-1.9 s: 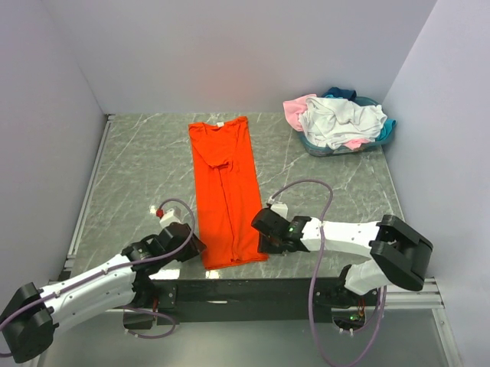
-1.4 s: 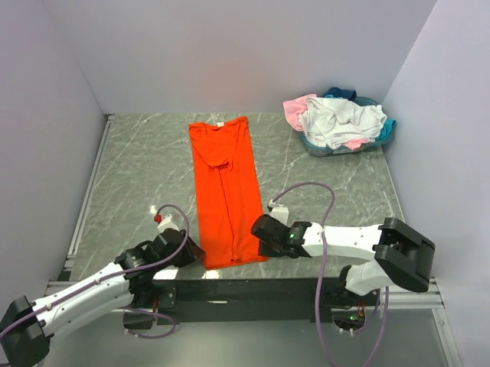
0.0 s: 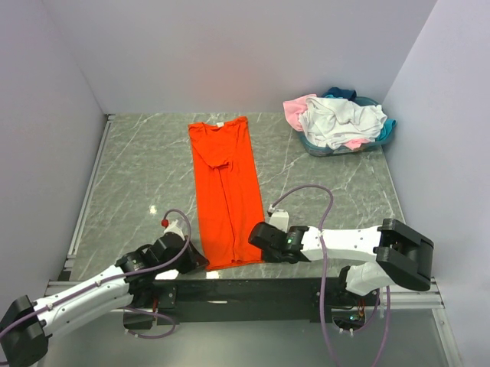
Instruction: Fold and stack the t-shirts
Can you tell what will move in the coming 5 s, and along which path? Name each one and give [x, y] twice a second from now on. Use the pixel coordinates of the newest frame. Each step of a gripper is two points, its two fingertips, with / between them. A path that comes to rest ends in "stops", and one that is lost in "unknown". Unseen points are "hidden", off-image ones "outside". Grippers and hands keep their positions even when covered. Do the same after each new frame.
orange t-shirt: [227, 191] [230, 198] [232, 201] [232, 196] [231, 188] [231, 181] [230, 174] stops
robot's left gripper: [207, 262]/[207, 262] [208, 263]/[208, 263] [211, 261]/[211, 261] [217, 250]/[217, 250] [216, 228]/[216, 228] [207, 200]/[207, 200] [206, 176]/[206, 176] [204, 173]/[204, 173] [192, 165]/[200, 159] [189, 201]/[200, 195] [186, 213]/[198, 207]
robot's right gripper: [266, 256]/[266, 256] [267, 264]/[267, 264] [273, 265]/[273, 265] [268, 250]/[268, 250] [265, 224]/[265, 224] [258, 194]/[258, 194] [254, 166]/[254, 166] [252, 160]/[252, 160] [251, 165]/[263, 166] [259, 199]/[270, 200] [262, 204]/[268, 204]

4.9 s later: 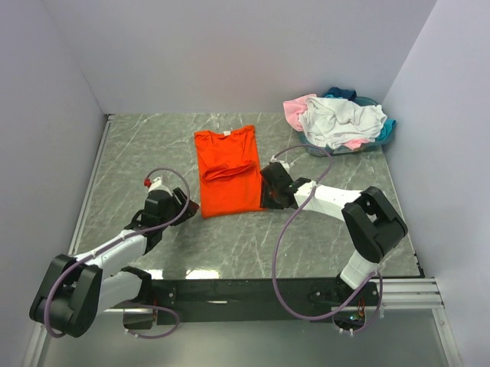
orange t-shirt: [230, 172] [230, 172] [230, 172] [230, 176] [232, 187] [236, 200] [238, 199] [240, 197] [237, 195] [237, 189] [237, 185]
robot's left gripper: [185, 212]/[197, 206] [194, 214]/[204, 210] [202, 213]/[208, 211] [208, 215]/[208, 215] [203, 219]/[203, 219] [201, 227]/[201, 227] [206, 218]/[206, 218] [209, 201]/[209, 201] [201, 187]/[201, 187] [205, 173]/[205, 173] [205, 169]/[205, 169]
robot's right gripper: [262, 204]/[269, 204] [263, 206]/[266, 206] [264, 207]/[264, 207] [267, 208]/[267, 208] [269, 215]/[269, 215] [273, 230]/[273, 230] [279, 207]/[279, 207] [279, 186]/[279, 186] [267, 171]/[267, 171] [269, 161]/[269, 161] [264, 154]/[264, 154]

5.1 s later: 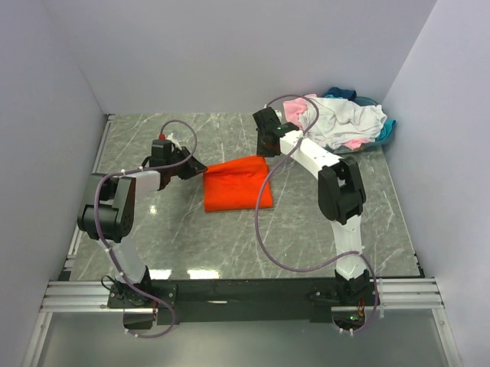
orange t-shirt: [237, 185] [237, 185] [237, 185] [237, 186] [237, 187] [237, 188] [234, 188] [211, 181] [170, 179] [141, 180] [129, 180]
robot's left gripper: [204, 169]/[206, 168] [191, 171]/[202, 164] [197, 190]/[208, 183] [200, 192]/[210, 185] [200, 192]/[211, 185] [207, 190]/[212, 187] [209, 188]/[209, 188] [187, 178]/[187, 178] [143, 180]/[143, 180] [110, 183]/[110, 183] [99, 182]/[99, 182]
robot's right gripper: [264, 155]/[264, 155] [263, 159]/[275, 159] [237, 177]/[248, 176] [233, 197]/[244, 196] [233, 199]/[244, 198] [233, 199]/[244, 198] [236, 203]/[248, 201] [246, 195]/[260, 194] [252, 187]/[267, 186] [257, 180]/[272, 180] [257, 181]/[272, 180]

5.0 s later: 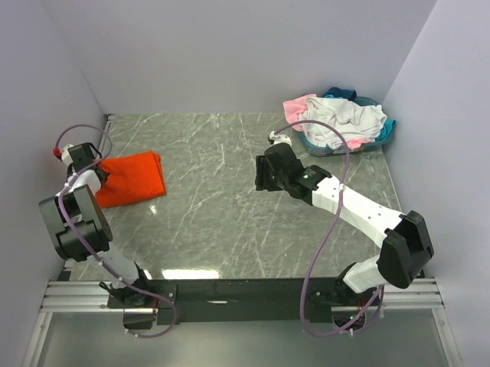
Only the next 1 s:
robot's left gripper: [98, 182]/[98, 182] [86, 179]/[101, 164] [128, 166]/[147, 154]
robot's right gripper: [257, 181]/[272, 180] [263, 188]/[281, 187] [273, 186]/[290, 187]

